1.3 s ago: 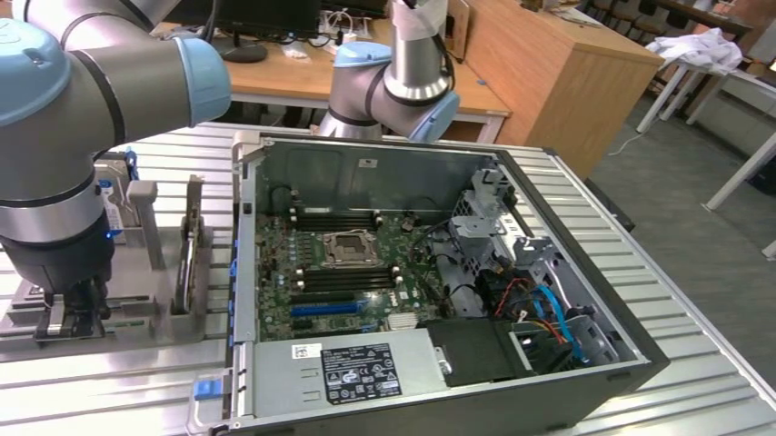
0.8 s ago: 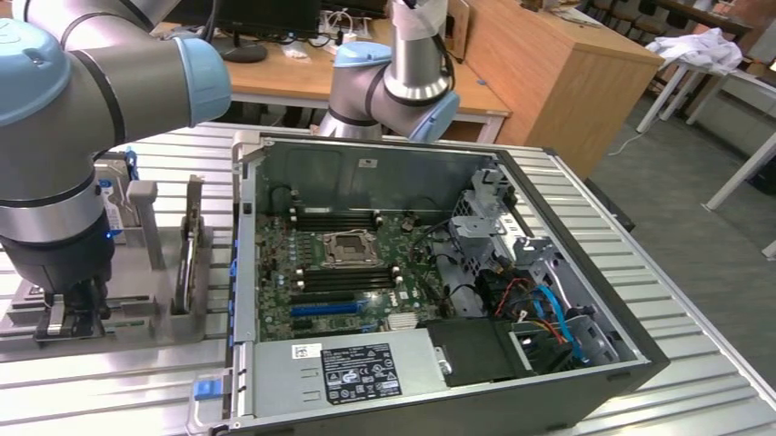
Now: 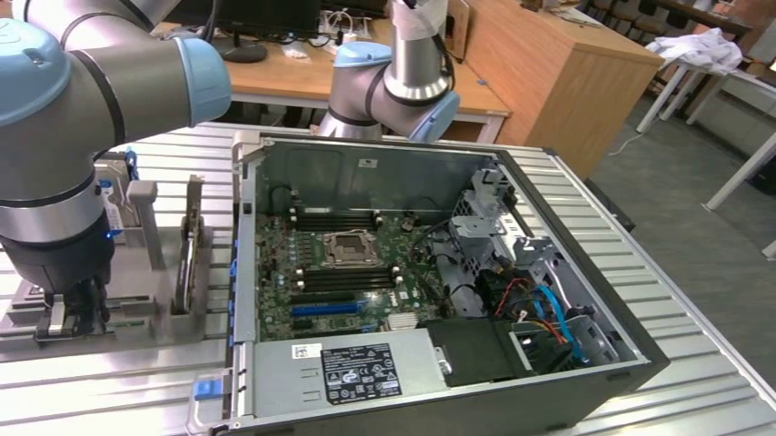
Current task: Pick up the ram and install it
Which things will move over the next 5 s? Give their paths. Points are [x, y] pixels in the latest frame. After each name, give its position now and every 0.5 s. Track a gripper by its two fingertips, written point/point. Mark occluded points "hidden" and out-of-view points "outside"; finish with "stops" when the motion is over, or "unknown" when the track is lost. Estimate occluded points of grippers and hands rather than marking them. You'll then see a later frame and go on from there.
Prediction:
green RAM stick: [73, 332] [73, 332] [73, 332] [73, 332] [73, 332] [72, 331] [70, 329] [68, 325] [67, 321] [65, 316] [63, 310]
gripper: [98, 322]/[95, 331] [98, 323]/[95, 331] [97, 326]/[96, 327] [97, 326]/[96, 327] [97, 326]/[96, 327] [96, 324]/[95, 326] [95, 321]/[94, 323] [93, 318]/[92, 319] [91, 313]/[90, 314] [89, 307]/[88, 309] [86, 302]/[86, 303]

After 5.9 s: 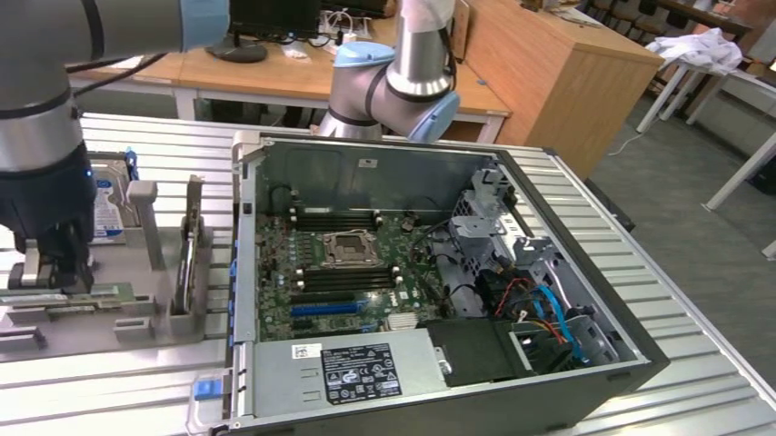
green RAM stick: [57, 297] [54, 288] [51, 281] [48, 274] [45, 266] [42, 259] [39, 251] [36, 243] [33, 236] [30, 229] [27, 222]
gripper: [80, 286]/[79, 288] [76, 278]/[76, 279] [73, 270]/[72, 272] [70, 264]/[70, 265] [68, 257]/[67, 259] [65, 250]/[64, 251] [62, 243]/[61, 244] [59, 236]/[58, 237] [56, 229]/[55, 230] [53, 221]/[52, 223] [49, 214]/[49, 215]

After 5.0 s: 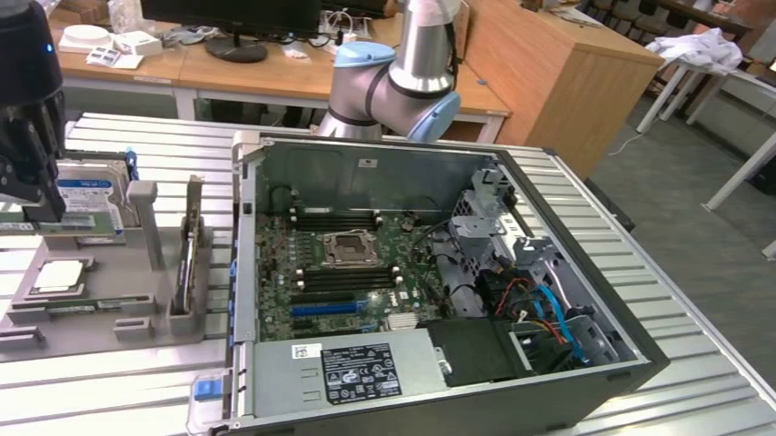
green RAM stick: [27, 222] [24, 214] [21, 206] [18, 199] [17, 196] [16, 194] [17, 193] [20, 193] [30, 193] [43, 193] [55, 193]
gripper: [49, 214]/[49, 215] [46, 205]/[45, 207] [43, 197]/[42, 198] [39, 189]/[39, 191] [37, 184]/[36, 185] [37, 183]/[36, 184] [37, 183]/[36, 184] [41, 183]/[40, 184] [55, 183]/[54, 185] [68, 184]/[68, 185] [82, 184]/[82, 185]

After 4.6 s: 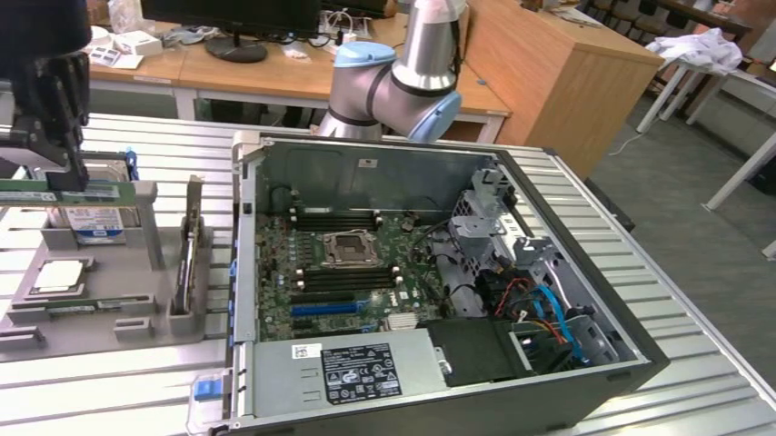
green RAM stick: [46, 193] [57, 193] [70, 194] [81, 194] [92, 194] [105, 194] [118, 194] [134, 195] [149, 195] [162, 195] [170, 195]
gripper: [71, 184]/[70, 185] [86, 184]/[85, 185] [99, 184]/[99, 186] [112, 185]/[112, 186] [124, 185]/[124, 186] [137, 185]/[136, 187] [150, 186]/[150, 187] [167, 186]/[166, 187] [178, 186]/[178, 188] [190, 187]/[190, 188] [196, 187]/[196, 188]

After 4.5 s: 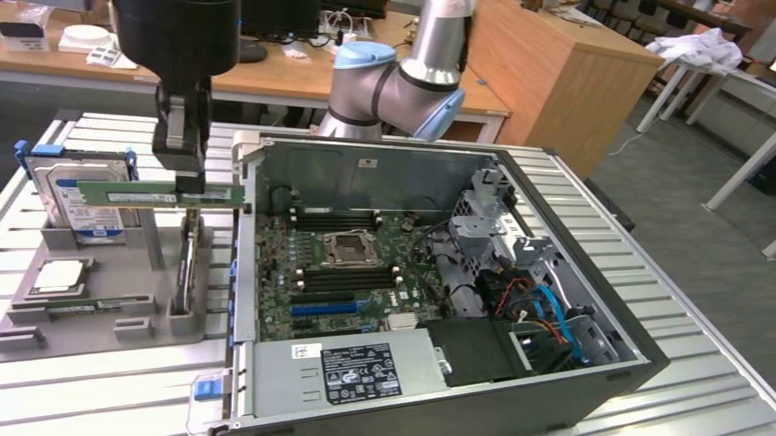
green RAM stick: [162, 195] [170, 195] [178, 195] [186, 195] [196, 195] [209, 195] [221, 196] [233, 196] [245, 196] [259, 197] [272, 197]
gripper: [190, 187]/[190, 188] [196, 187]/[196, 188] [204, 187]/[204, 188] [213, 187]/[213, 189] [223, 188]/[223, 189] [233, 188]/[233, 189] [244, 188]/[244, 190] [257, 189]/[257, 190] [270, 189]/[270, 190] [285, 190]/[285, 191] [298, 190]/[298, 191]

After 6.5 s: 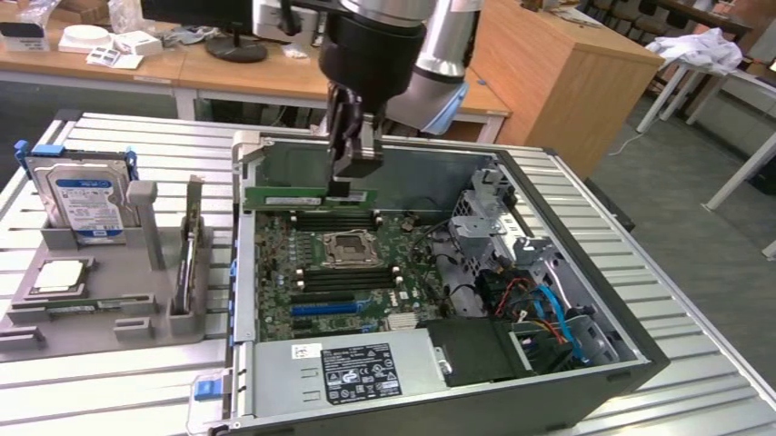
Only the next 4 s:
green RAM stick: [310, 197] [322, 198] [333, 199] [343, 199] [352, 199] [361, 200] [370, 199] [376, 199] [377, 199]
gripper: [334, 191]/[334, 192] [346, 192]/[346, 193] [356, 192]/[356, 193] [367, 192]/[368, 194] [378, 193]/[378, 194] [388, 193]/[389, 194] [397, 193]/[397, 195] [404, 194]/[404, 195] [404, 194]/[404, 195]

